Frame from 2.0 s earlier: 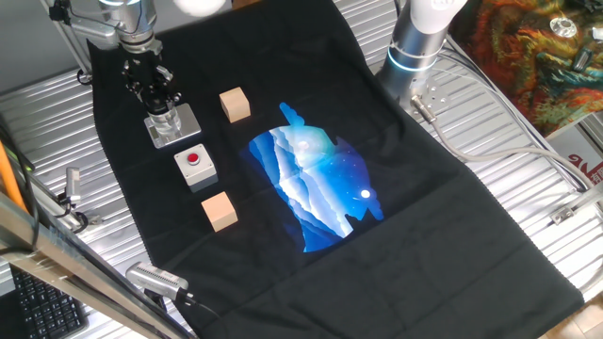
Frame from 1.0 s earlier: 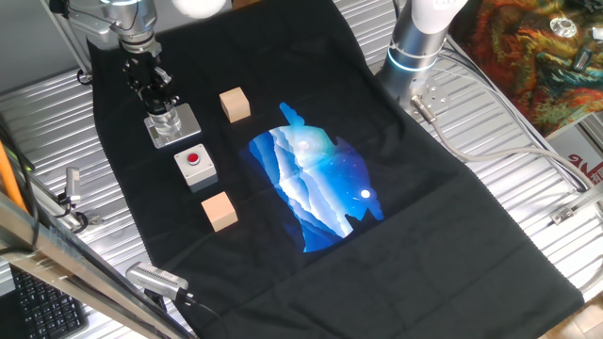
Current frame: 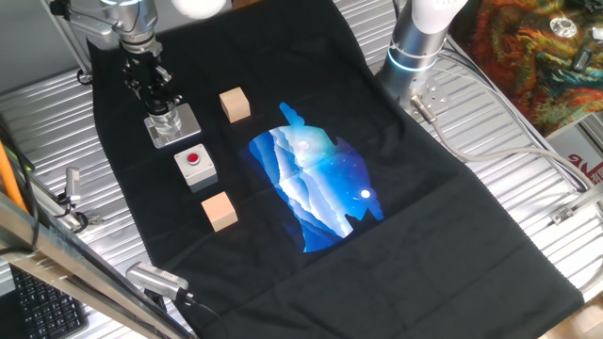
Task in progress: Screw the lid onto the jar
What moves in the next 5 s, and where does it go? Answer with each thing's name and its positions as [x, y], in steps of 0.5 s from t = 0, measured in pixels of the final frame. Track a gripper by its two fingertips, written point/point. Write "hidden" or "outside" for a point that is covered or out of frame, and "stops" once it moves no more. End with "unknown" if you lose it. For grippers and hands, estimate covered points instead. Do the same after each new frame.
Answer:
robot gripper: [146, 96]/[173, 110] [143, 94]/[176, 111] [142, 94]/[176, 111] [142, 94]/[176, 111] [142, 94]/[176, 111] [142, 95]/[177, 110] [140, 99]/[178, 108] [139, 106]/[179, 102] [139, 108]/[179, 100] stops

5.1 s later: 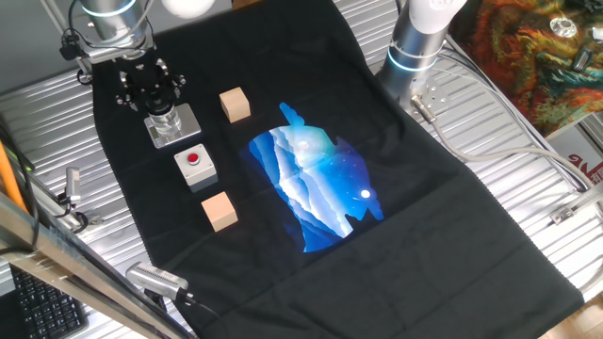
robot gripper: [139, 111]/[177, 96] [144, 109]/[174, 98] [144, 109]/[174, 98] [145, 108]/[174, 99] [146, 107]/[172, 100] [146, 107]/[172, 100] [146, 106]/[172, 101] [146, 105]/[172, 102] [146, 103]/[172, 104] stops

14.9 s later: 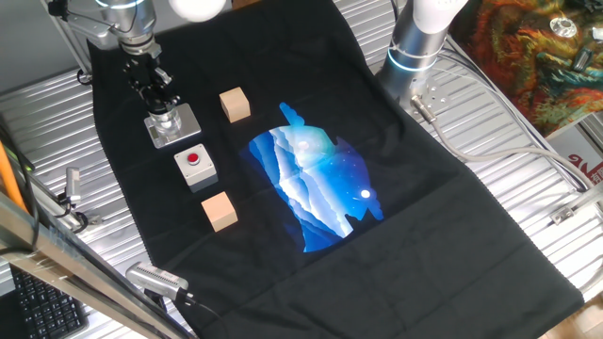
robot gripper: [150, 96]/[170, 108] [147, 95]/[172, 110] [144, 94]/[174, 111] [143, 93]/[175, 113] [142, 94]/[175, 114] [142, 93]/[175, 114] [143, 91]/[176, 112] [145, 89]/[177, 111] [149, 89]/[181, 111] [155, 89]/[184, 112] [157, 89]/[187, 113]

